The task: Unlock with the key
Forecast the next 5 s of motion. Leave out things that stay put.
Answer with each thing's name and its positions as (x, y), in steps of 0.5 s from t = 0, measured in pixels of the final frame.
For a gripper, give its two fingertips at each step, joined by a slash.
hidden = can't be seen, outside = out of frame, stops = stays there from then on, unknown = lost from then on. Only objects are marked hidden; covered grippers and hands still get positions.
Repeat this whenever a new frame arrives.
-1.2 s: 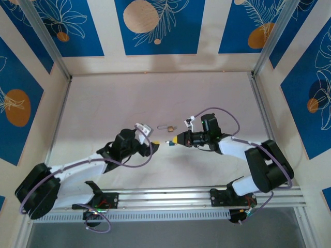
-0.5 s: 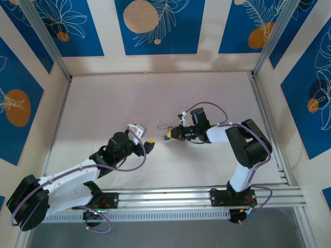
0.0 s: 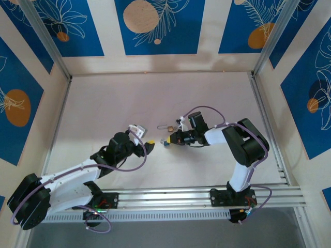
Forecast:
robot's left gripper: (140, 131)/(152, 140) (140, 131)/(152, 140) (140, 132)/(152, 141) (140, 131)/(152, 140) (139, 131)/(152, 140) (139, 131)/(152, 140) (138, 131)/(151, 140) (137, 132)/(150, 141) (128, 129)/(143, 136) (109, 125)/(130, 128) (113, 118)/(133, 125)
robot's right gripper: (168, 140)/(168, 140) (169, 141)/(169, 141) (169, 140)/(170, 140) (169, 140)/(171, 140) (170, 137)/(174, 138) (165, 135)/(171, 134) (163, 137)/(169, 135) (163, 137)/(170, 135) (164, 137)/(171, 135) (161, 123)/(175, 119) (171, 107)/(189, 99)

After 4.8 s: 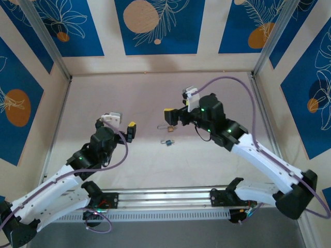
robot's left gripper: (109, 118)/(131, 122) (112, 120)/(131, 129) (99, 122)/(118, 125) (96, 121)/(115, 122) stops
robot's right gripper: (166, 110)/(183, 102) (183, 108)/(202, 103) (191, 108)/(210, 103) (194, 108)/(212, 102) (202, 115)/(220, 107) (206, 122)/(223, 117) (204, 120)/(219, 115) (206, 115)/(221, 113) stops

